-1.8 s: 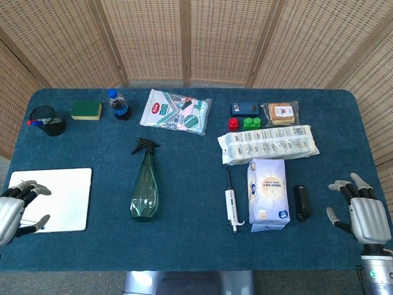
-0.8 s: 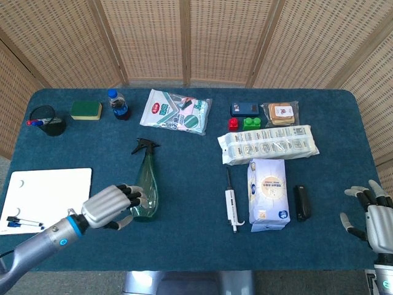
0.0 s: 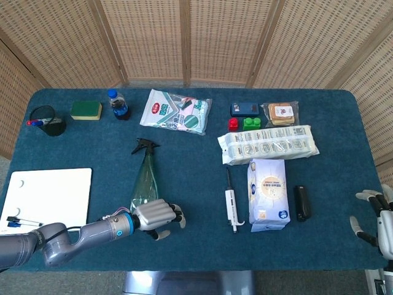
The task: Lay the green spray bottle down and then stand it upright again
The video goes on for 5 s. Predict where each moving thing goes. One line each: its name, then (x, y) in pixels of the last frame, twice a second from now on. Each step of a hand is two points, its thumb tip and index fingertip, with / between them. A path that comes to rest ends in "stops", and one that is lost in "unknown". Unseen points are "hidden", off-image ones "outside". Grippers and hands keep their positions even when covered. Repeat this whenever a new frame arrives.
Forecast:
green spray bottle: (145, 186) (131, 178) (121, 171) (121, 171) (121, 171) (121, 171) (121, 171) (122, 172) (122, 174) stops
left hand: (170, 232)/(183, 227) (141, 224)/(153, 218) (128, 212)/(142, 202) (131, 198)/(146, 179) (119, 173)/(123, 152) (112, 162)/(108, 141) (121, 164)/(113, 142) (130, 173)/(121, 151) (129, 179)/(121, 158) (123, 183)/(119, 160) (123, 185)/(127, 160)
right hand: (352, 217)/(356, 195) (349, 216)/(353, 194) (346, 214)/(350, 193) (346, 215)/(350, 193) (344, 214)/(348, 193) (341, 214)/(344, 192) (342, 214)/(345, 192) (344, 214)/(347, 193) (346, 214)/(349, 192) stops

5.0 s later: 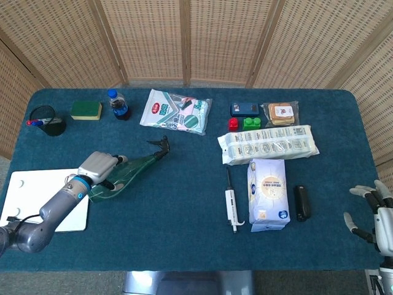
green spray bottle: (123, 176) (119, 183) (115, 189) (114, 187) (114, 187) (114, 187) (114, 187) (114, 187) (112, 183) (113, 178) (119, 170)
left hand: (123, 185)/(127, 160) (115, 195)/(125, 171) (105, 200)/(123, 177) (107, 188)/(127, 161) (125, 193)/(132, 166) (135, 200)/(140, 176) (137, 202)/(143, 179) (135, 201)/(142, 179) (130, 197)/(141, 181) (128, 191)/(140, 174) (126, 178)/(132, 157)
right hand: (346, 213)/(350, 191) (342, 212)/(347, 189) (341, 212)/(345, 189) (344, 213)/(349, 190) (346, 214)/(351, 190) (351, 214)/(356, 191) (354, 215)/(360, 192) (355, 215)/(361, 192) (356, 215)/(365, 191) (355, 213)/(364, 188) (349, 211)/(357, 186)

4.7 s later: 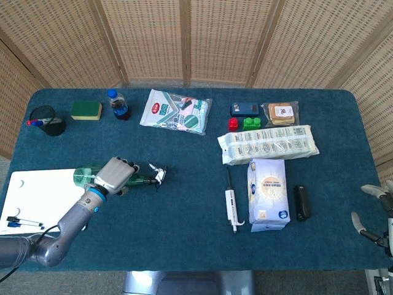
green spray bottle: (114, 178) (121, 164) (116, 165) (123, 172) (128, 178) (128, 180) (128, 181) (128, 182) (129, 181) stops
left hand: (128, 188)/(139, 169) (126, 171)/(128, 149) (111, 169)/(107, 146) (115, 177)/(117, 156) (122, 183)/(127, 162) (122, 187)/(127, 165) (120, 189)/(123, 167) (117, 187)/(122, 168) (112, 188)/(119, 164) (91, 189)/(93, 171) (77, 190)/(78, 176)
right hand: (354, 213)/(362, 187) (347, 210)/(354, 185) (342, 208)/(349, 183) (343, 208)/(350, 183) (343, 209)/(351, 183) (344, 209)/(351, 183) (343, 208)/(351, 183) (343, 208)/(351, 183) (343, 207)/(351, 182) (340, 206)/(346, 181) (338, 206)/(343, 181)

